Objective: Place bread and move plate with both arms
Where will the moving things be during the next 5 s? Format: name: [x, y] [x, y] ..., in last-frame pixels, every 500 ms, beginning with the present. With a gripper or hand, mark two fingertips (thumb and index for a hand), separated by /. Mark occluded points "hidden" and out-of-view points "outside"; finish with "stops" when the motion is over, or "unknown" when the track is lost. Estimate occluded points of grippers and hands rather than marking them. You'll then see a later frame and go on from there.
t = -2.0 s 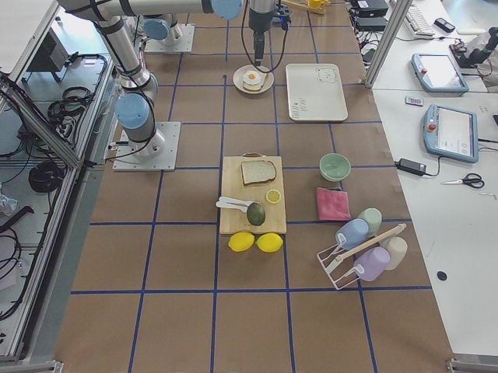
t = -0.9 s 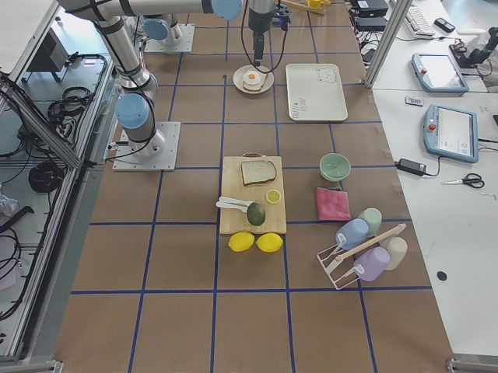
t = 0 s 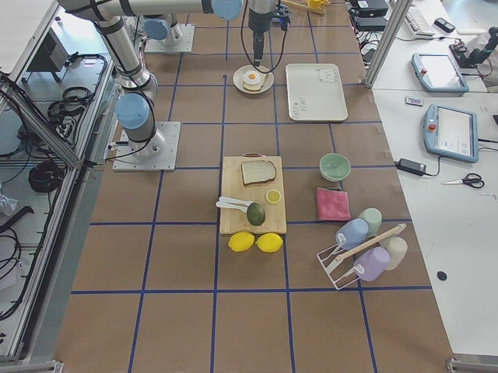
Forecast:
robot's right gripper: [256, 51]/[256, 66] [256, 51]/[256, 66] [258, 54]/[259, 69] [264, 74]/[261, 89] [269, 119]/[262, 135] [272, 143]/[267, 155] [272, 155]/[269, 162] [271, 159]/[268, 165] [270, 160]/[267, 166] [268, 163]/[267, 163] [266, 160]/[265, 160]

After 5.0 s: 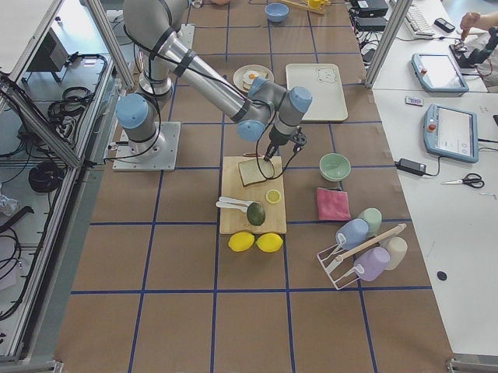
plain bread slice: [256, 171] [257, 136] [259, 101] [254, 71] [251, 68] [248, 68] [248, 70] [251, 75] [252, 77] stops
person's hand: [467, 33]/[461, 40] [463, 35]/[458, 39] [460, 38]/[455, 37] stops
robot's left gripper: outside outside outside outside outside outside outside outside outside outside [259, 16]/[261, 25]
robot's right gripper: [265, 159]/[265, 159] [267, 138]/[266, 138] [271, 93]/[271, 93] [265, 60]/[264, 60] [260, 53]/[259, 53] [257, 56]/[257, 56] [256, 61]/[256, 61] [264, 67]/[263, 67] [272, 62]/[261, 66] [275, 53]/[267, 63] [276, 56]/[274, 70]

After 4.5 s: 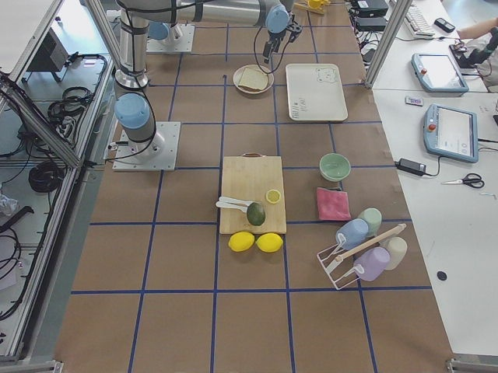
plain bread slice: [253, 79] [253, 79] [253, 79] [253, 79] [253, 79] [254, 76] [258, 76] [264, 76] [272, 76] [288, 75] [303, 78]
round cream plate: [254, 79] [254, 79] [254, 79] [254, 79] [254, 79] [254, 77] [257, 76] [263, 76] [271, 75] [287, 74] [302, 77]
bread slice with fried egg: [254, 80] [254, 80] [254, 80] [254, 80] [254, 80] [254, 78] [257, 77] [263, 77] [271, 77] [288, 76] [303, 79]
robot's left gripper: outside [259, 13]/[262, 22] [254, 38]/[257, 48] [252, 54]/[254, 64] [252, 60]/[253, 69] [252, 66]/[253, 67] [255, 65]/[256, 66] [262, 62]/[262, 62] [267, 60]/[267, 60] [282, 58]/[282, 59] [300, 63]/[301, 63]
robot's right gripper: [275, 53]/[266, 63] [277, 56]/[274, 69] [276, 58]/[277, 74] [275, 53]/[275, 69] stops

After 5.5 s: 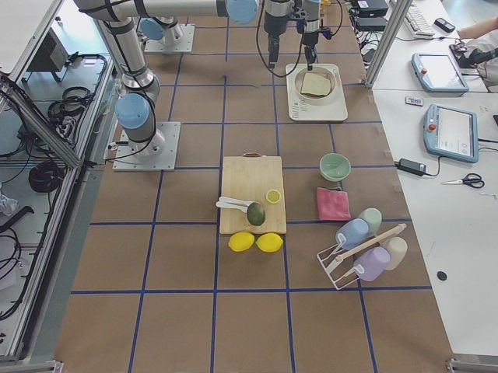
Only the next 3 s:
robot's left gripper: [310, 69]/[310, 69] [309, 71]/[310, 71] [308, 69]/[310, 71] [302, 49]/[307, 55] [284, 24]/[288, 30] [264, 11]/[267, 18] outside/[268, 6]

